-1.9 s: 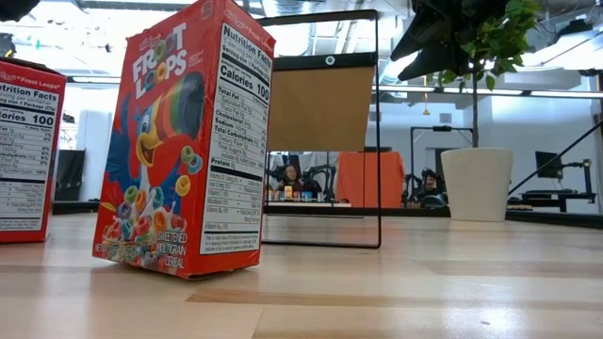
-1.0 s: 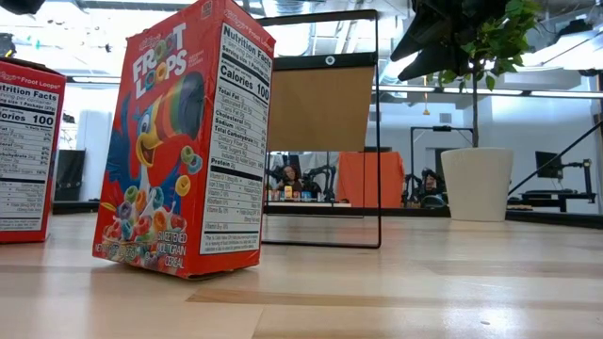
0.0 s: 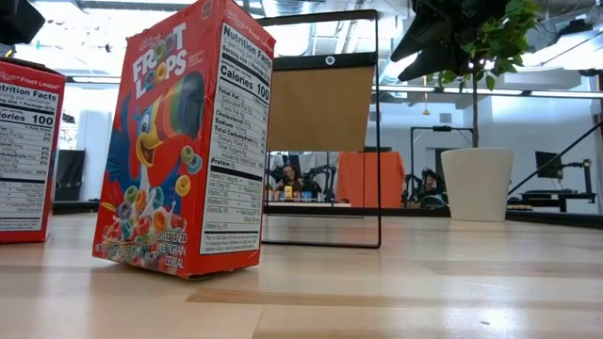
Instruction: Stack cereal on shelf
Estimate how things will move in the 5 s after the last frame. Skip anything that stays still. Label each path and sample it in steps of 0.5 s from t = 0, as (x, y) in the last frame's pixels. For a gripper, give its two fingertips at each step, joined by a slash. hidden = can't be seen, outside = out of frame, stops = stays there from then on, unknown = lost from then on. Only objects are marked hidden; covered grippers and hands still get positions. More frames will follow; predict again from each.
purple cereal box: hidden hidden (16, 36) (92, 18) hidden hidden hidden hidden hidden hidden hidden
robot's left gripper: outside outside outside outside outside (229, 14)/(245, 2) (267, 70)/(283, 62) (272, 76)/(287, 69) (273, 76)/(290, 68) (276, 75)/(297, 63) (278, 66)/(299, 52)

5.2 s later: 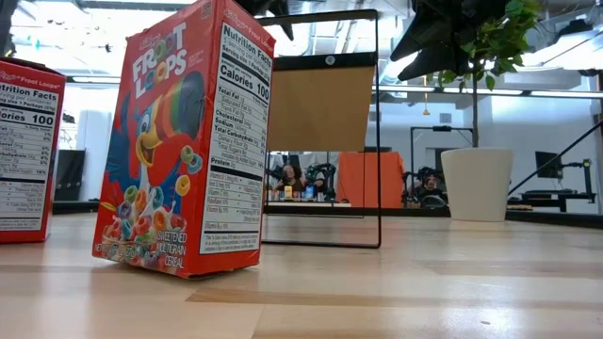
robot's left gripper: (272, 47)/(291, 31) (232, 47)/(247, 42) (228, 71)/(244, 67) (250, 90)/(267, 82) (255, 91)/(271, 80) (227, 82)/(238, 72) (199, 86)/(198, 82) (206, 119)/(195, 119) (207, 138)/(191, 140) (200, 145)/(187, 146) (197, 131)/(189, 130)

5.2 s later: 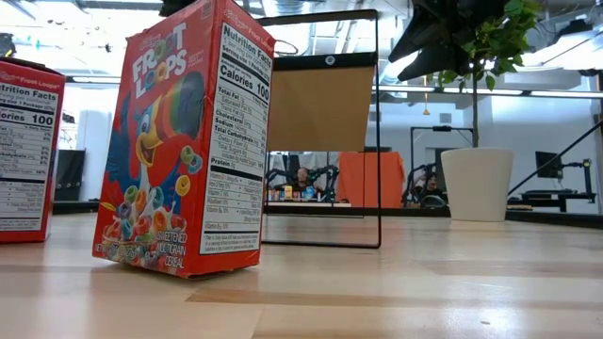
orange cereal box: hidden hidden (269, 47) (278, 54) (284, 58) (284, 58) (284, 58) (286, 59) (289, 60) (306, 62) (319, 65)
robot's left gripper: (202, 118)/(194, 116) (210, 41)/(205, 33) (257, 11)/outside (281, 44)/(276, 36) (286, 12)/(280, 1) outside (250, 40)/(250, 40) (270, 63)/(270, 63) (267, 72)/(267, 72) (279, 84)/(279, 84) (296, 96)/(296, 96)

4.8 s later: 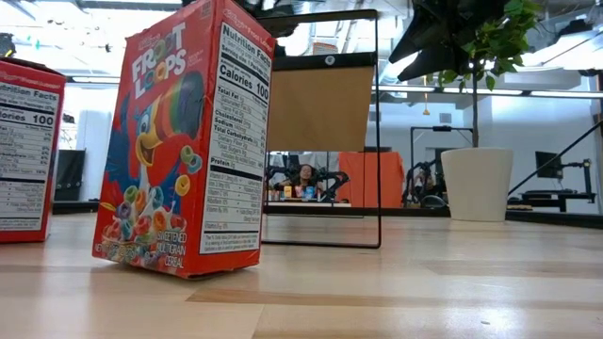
orange cereal box: (322, 64) (318, 65) (326, 66) (327, 66) (331, 66) (335, 67) stops
robot's left gripper: (295, 88)/(295, 88) (302, 91)/(302, 91) (306, 87)/(306, 87) (310, 85)/(310, 85) (315, 91)/(315, 91) (316, 89)/(316, 89) (318, 87)/(318, 87) (318, 88)/(318, 88) (318, 87)/(318, 87) (320, 87)/(320, 86) (311, 85)/(312, 85)
robot's right gripper: (390, 63)/(398, 80) (392, 62)/(400, 80) (392, 62)/(400, 80) (392, 62)/(400, 80) (393, 63)/(401, 81) (393, 63)/(401, 81) (375, 61)/(387, 74) (361, 95)/(374, 105) (360, 96)/(373, 105) (357, 92)/(370, 101) (363, 74)/(375, 82)

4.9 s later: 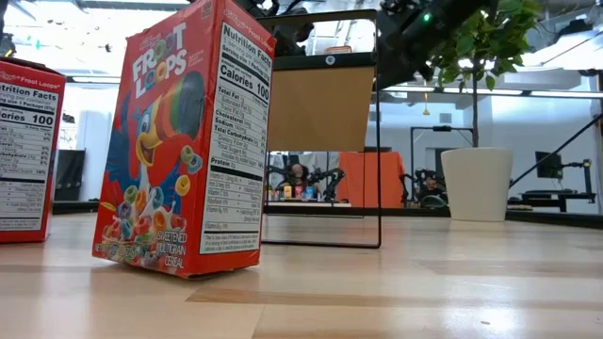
robot's left gripper: (316, 88)/(316, 88) (258, 51)/(260, 44) (181, 59)/(189, 56) (156, 107)/(177, 111) (150, 124)/(170, 130) (145, 130)/(166, 133) (140, 141)/(162, 144) (144, 142)/(160, 143) stops
robot's right gripper: (358, 81)/(370, 90) (379, 37)/(388, 48) (391, 9)/(399, 23) (387, 17)/(397, 31) stops

